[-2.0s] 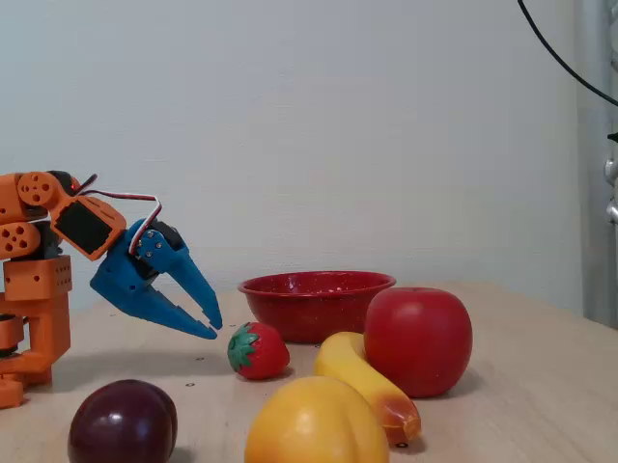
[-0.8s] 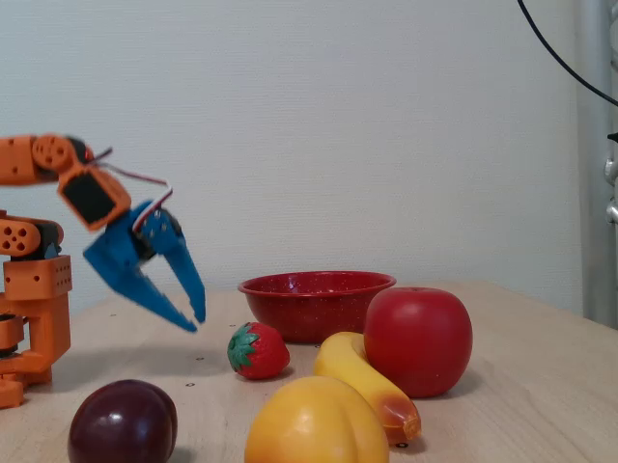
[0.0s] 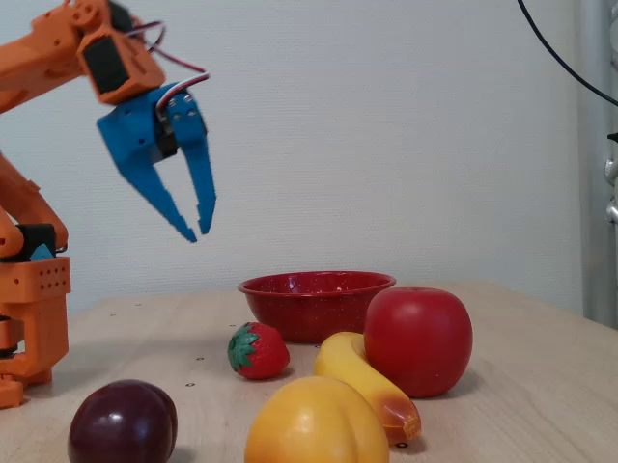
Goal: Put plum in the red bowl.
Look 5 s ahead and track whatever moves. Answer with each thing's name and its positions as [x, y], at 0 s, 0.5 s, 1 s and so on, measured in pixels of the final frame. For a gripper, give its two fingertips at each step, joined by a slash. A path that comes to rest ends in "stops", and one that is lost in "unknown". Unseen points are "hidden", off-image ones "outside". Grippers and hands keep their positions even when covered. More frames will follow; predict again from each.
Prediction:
blue robot gripper: [194, 240]/[205, 232] [144, 248]/[196, 242] [80, 309]/[283, 212] [36, 343]/[258, 227] [43, 391]/[264, 268] [33, 444]/[263, 310] [40, 452]/[266, 323] [47, 461]/[269, 337] [57, 461]/[279, 346] [67, 461]/[287, 357] [66, 461]/[267, 395]

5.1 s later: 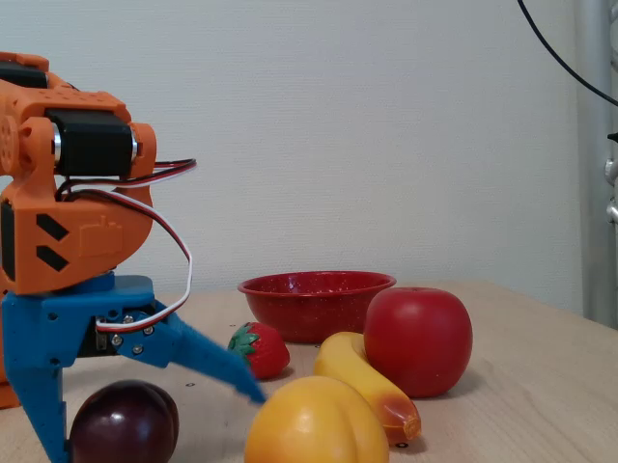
dark purple plum: [125, 429] [123, 417] [122, 404] [162, 348] [263, 225] [311, 154] [294, 181] [297, 251] [314, 274] [330, 297] [332, 302]
blue robot gripper: [66, 461]/[263, 402] [66, 451]/[237, 406] [66, 439]/[212, 410] [112, 384]/[233, 361] [228, 265]/[322, 233] [297, 196]/[358, 146] [290, 215]/[323, 166] [293, 284]/[323, 243] [293, 279]/[323, 244] [294, 274]/[324, 245] [278, 283]/[300, 259]

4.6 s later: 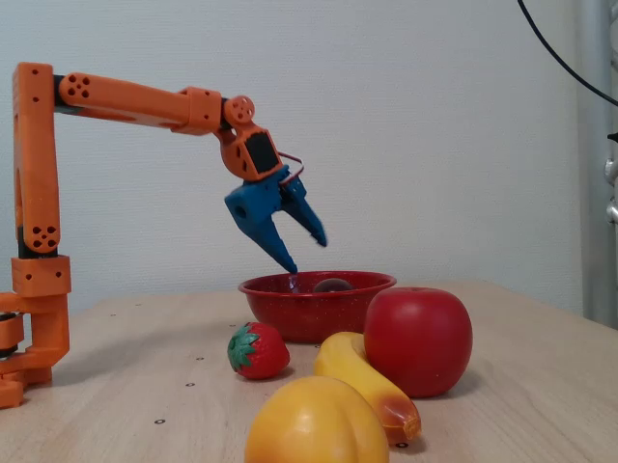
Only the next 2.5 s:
blue robot gripper: [295, 273]/[324, 245] [273, 285]/[294, 263] [252, 297]/[264, 281] [234, 309]/[239, 298] [227, 321]/[232, 309] [219, 332]/[224, 321]

